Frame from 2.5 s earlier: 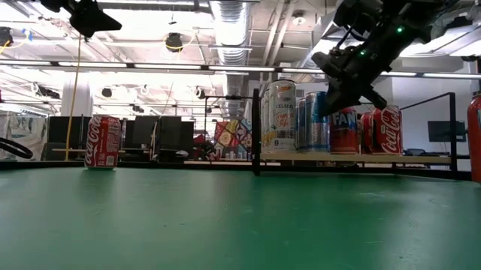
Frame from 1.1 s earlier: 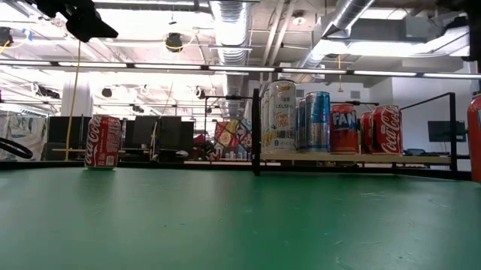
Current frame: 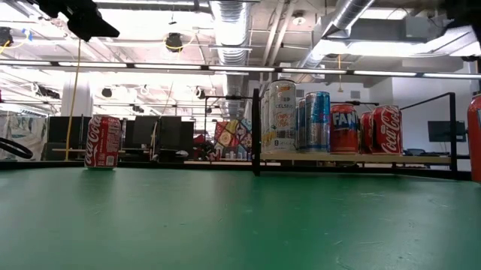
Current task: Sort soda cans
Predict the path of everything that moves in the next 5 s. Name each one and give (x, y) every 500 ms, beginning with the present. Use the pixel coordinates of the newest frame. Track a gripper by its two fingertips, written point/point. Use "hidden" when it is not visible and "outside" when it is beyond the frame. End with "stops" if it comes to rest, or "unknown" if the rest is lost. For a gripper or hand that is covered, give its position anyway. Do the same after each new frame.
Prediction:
orange Fanta can: (479, 138) (479, 138) (473, 133) (423, 111) (375, 107) (361, 120) (358, 125) stops
robot's right gripper: outside (478, 123)/outside (477, 133)/outside (407, 94)/(442, 95) (361, 98)/(388, 98) (351, 118)/(375, 115) (344, 121)/(372, 117) (338, 108)/(366, 106) (364, 95)/(383, 95) (366, 113)/(366, 113) (360, 115)/(360, 115)

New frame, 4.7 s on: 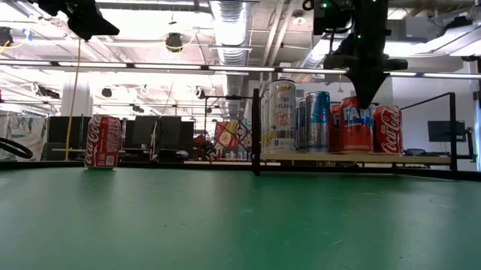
red Coca-Cola can: (102, 142) (102, 142) (102, 142) (102, 142) (102, 142) (102, 142) (110, 136) (132, 124) (166, 121) (210, 116) (221, 128)
robot's left gripper: (120, 32)/(97, 8) (120, 32)/(97, 8) (115, 70)/(112, 64) (108, 94)/(120, 97) (104, 117)/(117, 117) (99, 136)/(109, 137) (104, 136)/(112, 136) (140, 116)/(137, 109) (187, 117)/(174, 107) (225, 111)/(213, 102) (238, 91)/(220, 73)
robot's right gripper: (364, 115)/(364, 115) (360, 116)/(361, 116) (370, 98)/(370, 98) (382, 77)/(382, 77) (382, 75)/(382, 75) (382, 75)/(382, 75) (382, 75)/(383, 76) (382, 75)/(382, 76) (381, 75)/(381, 75) (385, 75)/(385, 76) (381, 73)/(382, 73)

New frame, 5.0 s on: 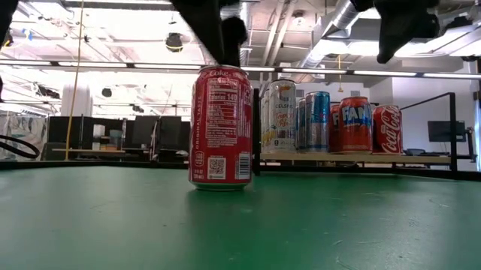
robot's left gripper: (238, 91)/(220, 73) (185, 9)/outside outside (134, 42)/(101, 18) (125, 93)/(90, 81) (127, 97)/(99, 88) (120, 118)/(89, 120) (114, 133)/(79, 142) (113, 133)/(79, 142) (112, 135)/(78, 140) (110, 132)/(80, 116)
robot's right gripper: (381, 73)/(382, 73) (321, 16)/(322, 18) (241, 23)/(245, 29) outside outside outside outside/(236, 13) outside (215, 15)/(252, 40) (212, 4)/(250, 33) (211, 28)/(248, 48)

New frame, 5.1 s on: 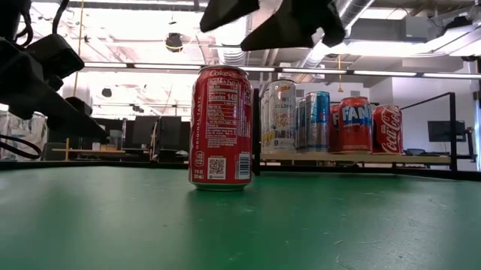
red Coca-Cola can: (221, 128) (221, 128) (222, 128) (231, 128) (237, 128) (238, 128) (251, 120) (271, 106) (292, 92) (339, 102) (386, 113)
robot's right gripper: (210, 36)/(247, 53) (201, 56)/(237, 70) (203, 77)/(237, 88) (214, 80)/(235, 87) (248, 36)/(250, 37) (228, 38)/(256, 58) (222, 50)/(253, 72) (215, 113)/(249, 119) (259, 79)/(282, 88) (398, 73)/(412, 78) (395, 112)/(420, 112)

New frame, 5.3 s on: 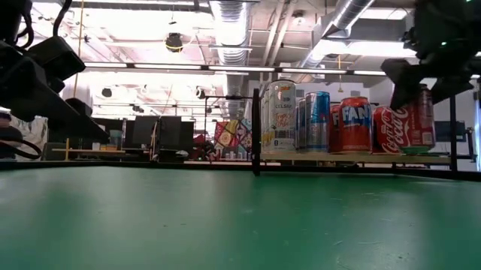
red Coca-Cola can: (414, 119) (409, 123) (406, 125) stops
robot's right gripper: (390, 112)/(417, 110) (382, 117)/(410, 113) (380, 121)/(411, 116) (380, 121)/(412, 115) (379, 117)/(410, 111) (368, 90)/(397, 88) (368, 85)/(389, 92) (413, 108)/(417, 108) (423, 114)/(423, 114) (417, 117)/(418, 117) (418, 116)/(418, 116)

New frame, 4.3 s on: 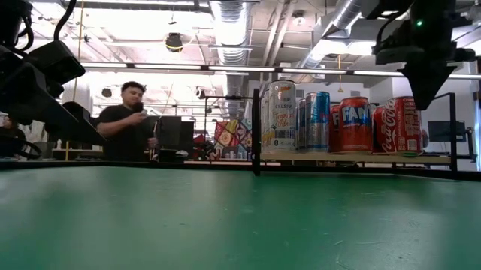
robot's right gripper: (421, 116)/(421, 116) (421, 117)/(421, 117) (420, 114)/(420, 114) (416, 110)/(416, 110) (405, 120)/(405, 120) (403, 118)/(404, 118) (410, 117)/(411, 117) (394, 117)/(395, 117) (419, 115)/(420, 114) (395, 119)/(395, 119) (429, 114)/(429, 113)

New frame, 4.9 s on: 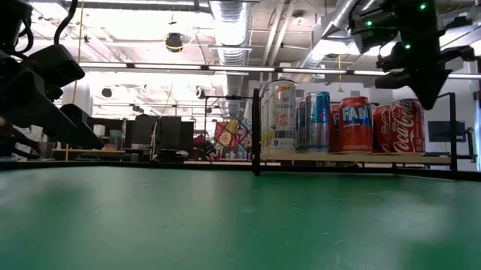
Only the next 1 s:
robot's left gripper: (105, 143)/(77, 131) (104, 144)/(75, 131) (115, 122)/(83, 104)
robot's right gripper: (426, 115)/(426, 115) (418, 107)/(418, 107) (396, 87)/(397, 87)

